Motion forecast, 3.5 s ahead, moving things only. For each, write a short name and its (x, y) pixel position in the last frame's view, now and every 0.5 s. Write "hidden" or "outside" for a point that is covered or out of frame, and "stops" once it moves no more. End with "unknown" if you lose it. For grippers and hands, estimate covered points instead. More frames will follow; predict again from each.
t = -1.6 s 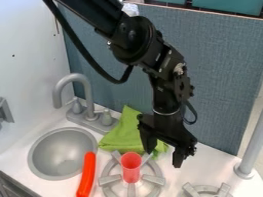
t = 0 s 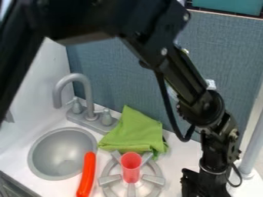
small can: hidden hidden hidden (194, 195) (149, 195) hidden hidden hidden

